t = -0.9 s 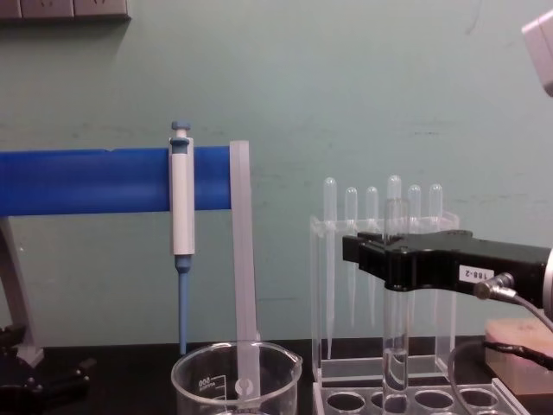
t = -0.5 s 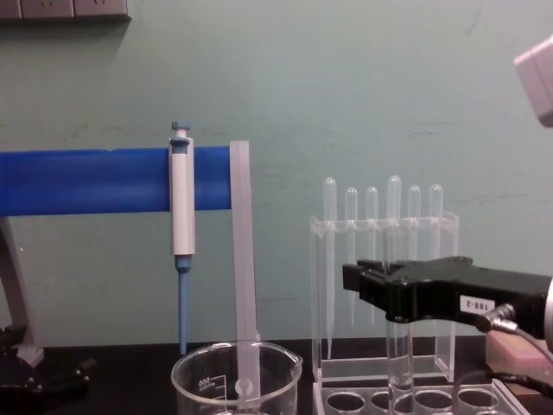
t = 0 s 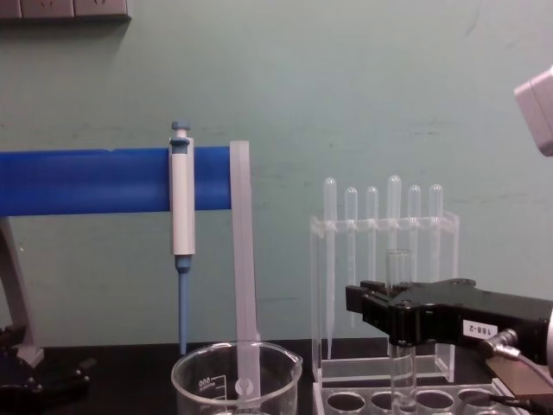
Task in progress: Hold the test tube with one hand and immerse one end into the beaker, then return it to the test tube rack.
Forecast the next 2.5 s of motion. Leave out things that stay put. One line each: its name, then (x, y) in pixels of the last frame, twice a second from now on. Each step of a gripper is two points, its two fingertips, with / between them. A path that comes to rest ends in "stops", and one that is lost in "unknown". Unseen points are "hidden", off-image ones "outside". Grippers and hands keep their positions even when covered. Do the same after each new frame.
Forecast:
glass test tube: (402, 344) (391, 354) (387, 354) (382, 354) stops
right gripper: (350, 298)/(365, 291) (343, 309)/(364, 299) (409, 247)/(424, 242) (474, 186)/(484, 184) (532, 273)/(542, 268) (542, 307)/(551, 301)

